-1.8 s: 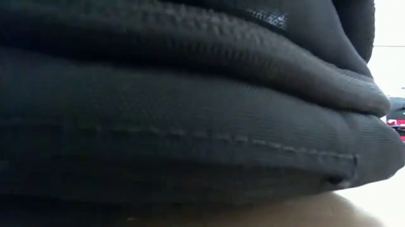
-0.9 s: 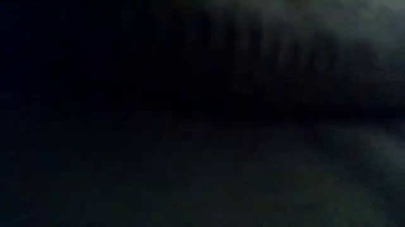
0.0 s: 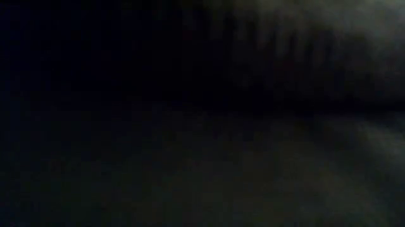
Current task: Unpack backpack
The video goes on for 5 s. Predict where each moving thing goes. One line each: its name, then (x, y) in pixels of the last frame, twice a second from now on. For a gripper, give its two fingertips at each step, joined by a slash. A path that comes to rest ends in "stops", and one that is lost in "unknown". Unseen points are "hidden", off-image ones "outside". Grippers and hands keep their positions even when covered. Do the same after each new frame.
black backpack: (202, 113) (202, 113) (202, 113) (198, 110) (186, 102) (174, 95) (176, 96) (177, 97) (185, 98) (218, 98) (227, 98)
right gripper: outside outside outside outside outside (151, 32)/(187, 22) (162, 46)/(193, 41) (174, 61)/(200, 60) (184, 73)/(206, 76) outside outside

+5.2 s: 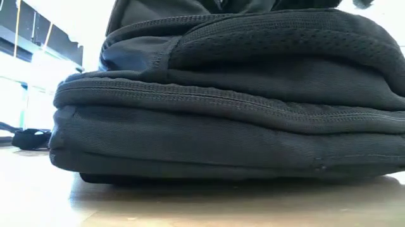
black backpack: (231, 98) (221, 96) (212, 93) (224, 105) (232, 112) (236, 114) (240, 124) (239, 124) (238, 124) (228, 122) (182, 114)
left gripper: outside outside outside outside (93, 88)/(111, 88) (122, 87)/(133, 81) (116, 134)/(128, 129) (116, 118)/(125, 113) (116, 102)/(122, 98) (111, 87)/(115, 83) (85, 75)/(96, 71)
right gripper: outside outside outside outside (242, 51)/(257, 57) (195, 38)/(214, 49) (280, 106)/(291, 108) (286, 108)/(297, 109) (292, 111)/(304, 111) (294, 102)/(306, 103) (277, 52)/(291, 56)

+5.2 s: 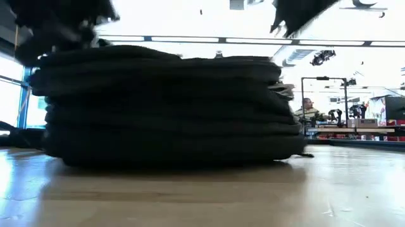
black backpack: (163, 110) (137, 113) (132, 113) (111, 107) (111, 107) (111, 107) (111, 107) (111, 104) stops
left gripper: (75, 71)/(89, 66) (68, 79)/(86, 75) (95, 79)/(113, 74) (41, 63)/(57, 62) (38, 63)/(54, 62) (38, 63)/(54, 62) (39, 63)/(55, 62) (38, 63)/(54, 62) (38, 63)/(54, 62) (39, 63)/(55, 62) (48, 55)/(64, 54)
right gripper: (271, 32)/(285, 37) (266, 67)/(271, 68) (223, 79)/(228, 79) (188, 52)/(197, 55) (216, 62)/(223, 64) (218, 96)/(231, 100) (218, 102)/(229, 105) (214, 68)/(223, 72) (232, 71)/(240, 78) (226, 83)/(235, 89) (222, 100)/(232, 104)

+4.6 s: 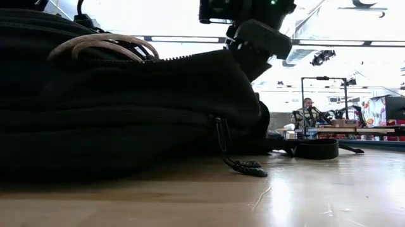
black backpack: (111, 104) (113, 104) (112, 102) (111, 100) (106, 93) (102, 98) (104, 100) (111, 100) (130, 110) (115, 115) (111, 113)
left gripper: (39, 63)/(55, 62) (51, 54)/(66, 52) (98, 60)/(111, 57) (144, 66)/(156, 62) (162, 62)/(174, 60) (161, 60)/(179, 58) (144, 55)/(165, 53) (189, 66)/(225, 66) (218, 85)/(237, 82) (202, 91)/(212, 88) (194, 87)/(205, 84)
right gripper: (225, 85)/(234, 91) (221, 104)/(231, 107) (216, 85)/(224, 87) (211, 66)/(217, 68) (212, 53)/(217, 56) (236, 71)/(239, 74) (247, 73)/(250, 79) (252, 78)/(256, 85) (275, 56)/(282, 62) (299, 35)/(306, 41) (275, 49)/(283, 59)

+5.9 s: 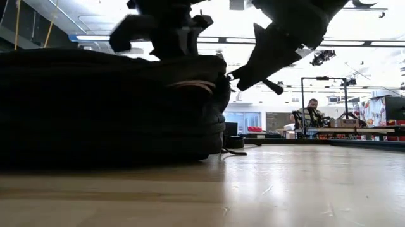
black backpack: (104, 108) (120, 112) (117, 113) (117, 113) (116, 115) (114, 114) (110, 108) (105, 102) (127, 98) (135, 98) (123, 98)
left gripper: (178, 79)/(191, 77) (206, 79)/(214, 76) (159, 76)/(179, 72) (208, 74)/(226, 70) (226, 104)/(246, 108) (224, 108)/(236, 108) (218, 77)/(227, 77) (213, 39)/(220, 40) (240, 47)/(251, 47) (237, 50)/(249, 50) (227, 76)/(238, 76)
right gripper: (230, 74)/(240, 90) (227, 81)/(232, 95) (253, 82)/(258, 87) (254, 84)/(259, 89) (252, 85)/(258, 92) (246, 81)/(252, 88) (233, 60)/(238, 62) (218, 34)/(222, 32) (273, 17)/(282, 22) (290, 14)/(300, 21) (270, 36)/(278, 44)

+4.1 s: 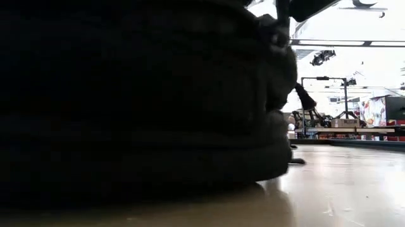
black backpack: (133, 98) (136, 98) (120, 98) (120, 110) (125, 116) (130, 115) (125, 114) (126, 109) (127, 108) (119, 111) (112, 114)
left gripper: (247, 50)/(259, 50) (234, 50)/(247, 50) (225, 82)/(235, 82) (209, 92)/(219, 91) (197, 90)/(206, 89) (187, 81)/(194, 80) (176, 87)/(184, 86) (174, 84)/(181, 82) (172, 79)/(179, 77) (166, 78)/(172, 76) (161, 77)/(165, 76)
right gripper: (288, 14)/(297, 21) (291, 14)/(301, 21) (265, 42)/(272, 49) (218, 61)/(224, 67) (211, 69)/(216, 75) (235, 70)/(240, 76) (194, 72)/(198, 76) (234, 68)/(239, 74) (297, 63)/(304, 70) (276, 63)/(283, 71) (255, 63)/(262, 72)

